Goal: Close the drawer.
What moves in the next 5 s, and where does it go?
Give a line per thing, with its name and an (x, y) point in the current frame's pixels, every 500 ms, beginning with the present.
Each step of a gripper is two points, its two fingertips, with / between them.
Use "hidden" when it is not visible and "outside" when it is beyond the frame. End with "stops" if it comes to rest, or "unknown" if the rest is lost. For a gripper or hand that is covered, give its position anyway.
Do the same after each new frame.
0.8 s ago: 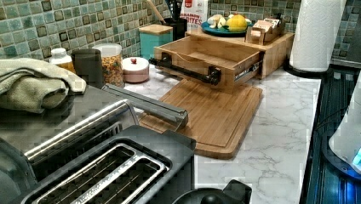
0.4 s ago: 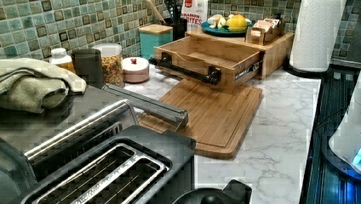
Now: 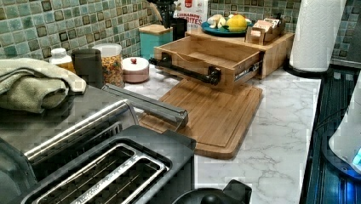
wooden drawer with black handle: (206, 61) (206, 61) (206, 61) (206, 61) (206, 61) (213, 58) (222, 53) (232, 49) stops
black robot gripper: (168, 26)/(170, 25) (173, 51)/(175, 50) (178, 76)/(180, 74) (179, 82)/(182, 81) (172, 72)/(175, 70) (176, 64)/(179, 62) (186, 59)/(189, 57) (199, 55)/(202, 53) stops

